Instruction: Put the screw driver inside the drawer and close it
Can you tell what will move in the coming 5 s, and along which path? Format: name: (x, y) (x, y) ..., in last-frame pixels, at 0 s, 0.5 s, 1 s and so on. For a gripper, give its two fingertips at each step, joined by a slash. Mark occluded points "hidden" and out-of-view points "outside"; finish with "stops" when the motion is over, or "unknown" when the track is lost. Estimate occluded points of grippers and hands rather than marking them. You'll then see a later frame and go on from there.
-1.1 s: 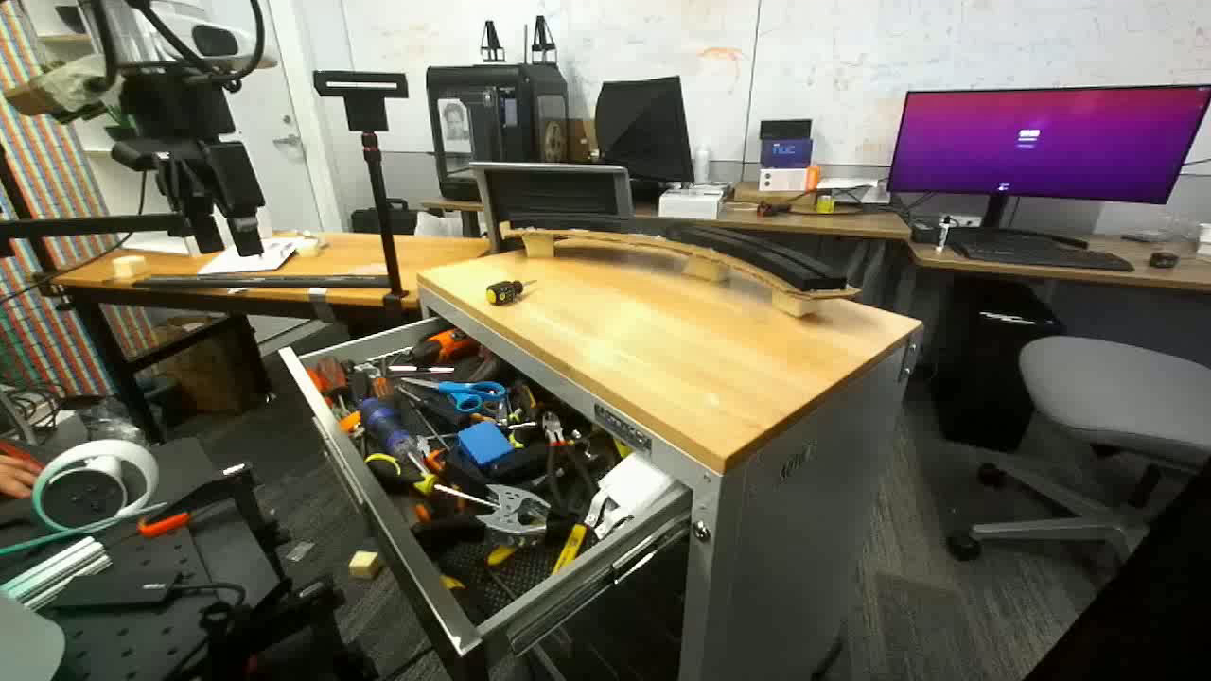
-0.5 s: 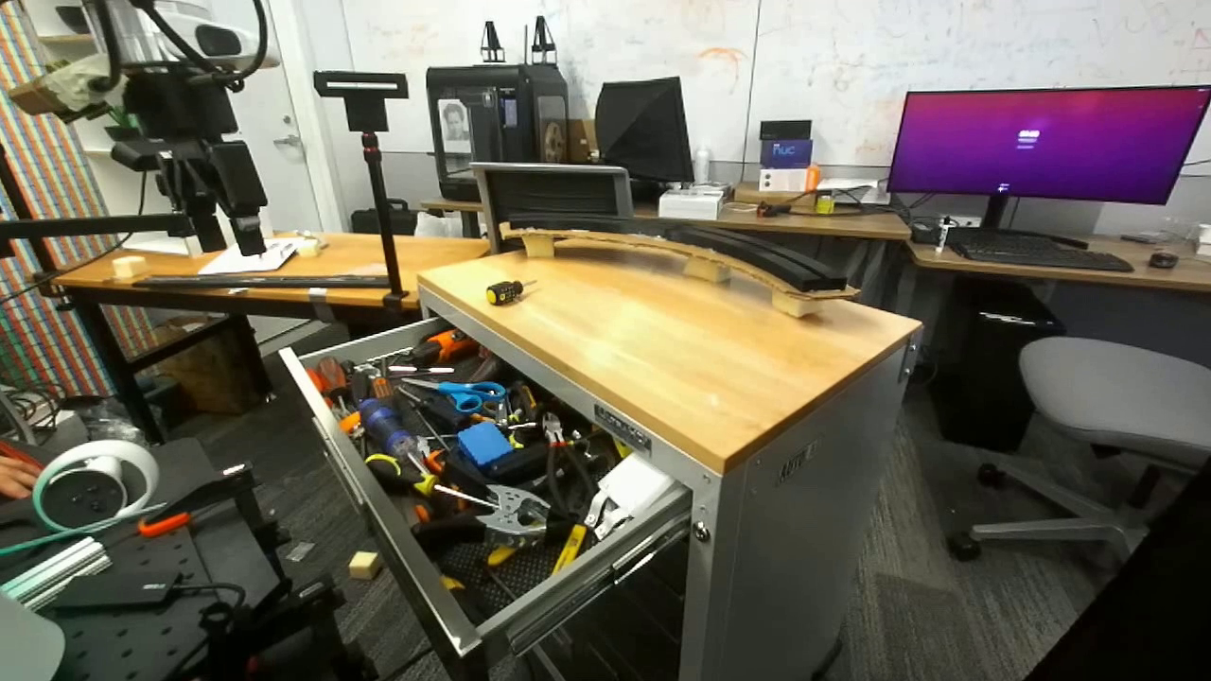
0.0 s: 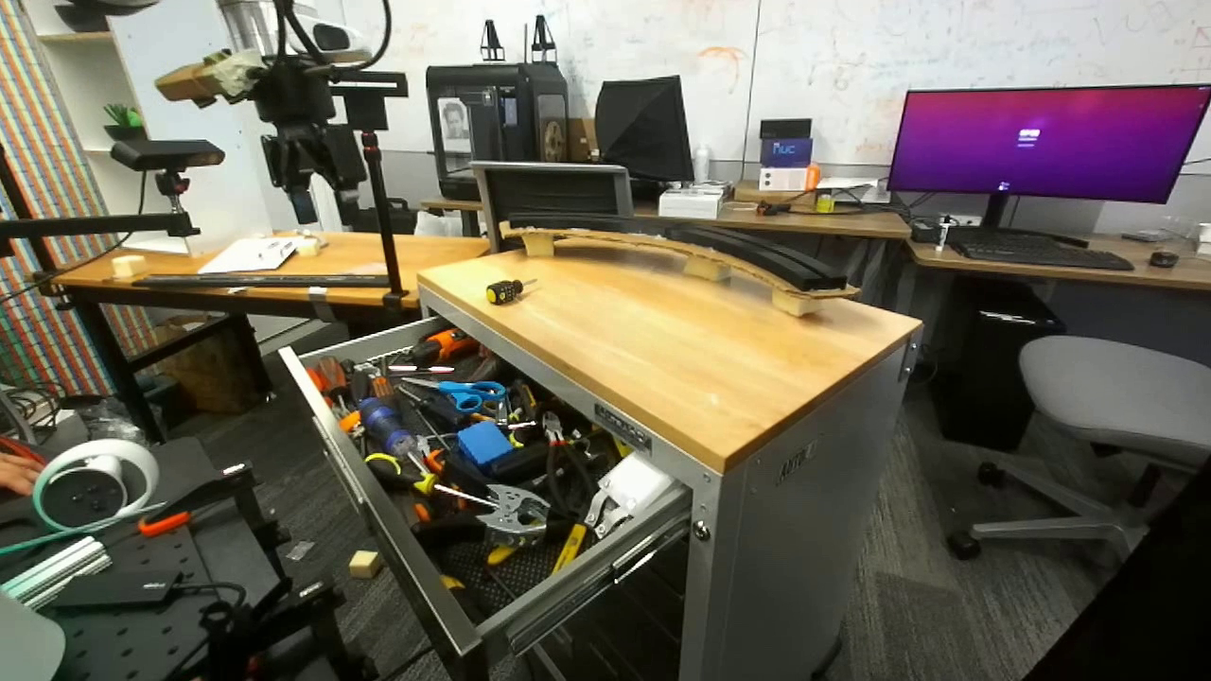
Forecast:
stubby black and yellow screwdriver: (507, 291) (507, 291) (507, 291) (507, 291) (507, 291) (507, 291) (511, 291) (492, 295) (441, 312) (408, 348) (375, 384)
gripper: (354, 224)/(312, 225) (427, 242)/(383, 239) (468, 257)/(424, 257) (485, 252)/(445, 252) (491, 255)/(450, 256) (514, 272)/(477, 273) (521, 286)/(505, 287) (512, 289)/(497, 289) (436, 303)/(419, 301) (403, 316)/(372, 313) (359, 356)/(302, 337)

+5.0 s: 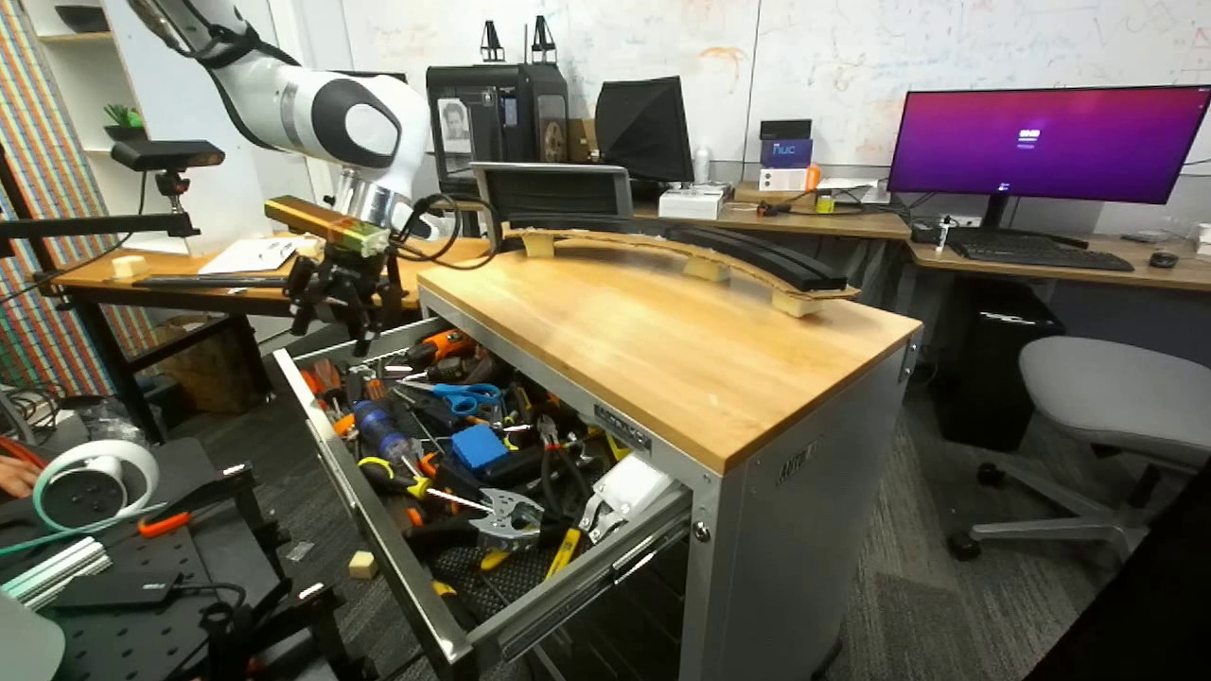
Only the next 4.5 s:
stubby black and yellow screwdriver: (375, 384) (378, 383) (388, 379) (417, 370) (460, 358) hidden hidden hidden hidden hidden
metal tool drawer with black front: (467, 467) (471, 466) (481, 462) (504, 454) (540, 441) (561, 430) (571, 424) stops
gripper: (359, 356)/(302, 337) (301, 410)/(266, 391) (303, 433)/(299, 431) (358, 417)/(356, 417) (418, 402)/(417, 402) (458, 391)/(456, 392) (481, 378)/(480, 379) (480, 358)/(467, 369) (472, 291)/(436, 310) (432, 215)/(391, 230)

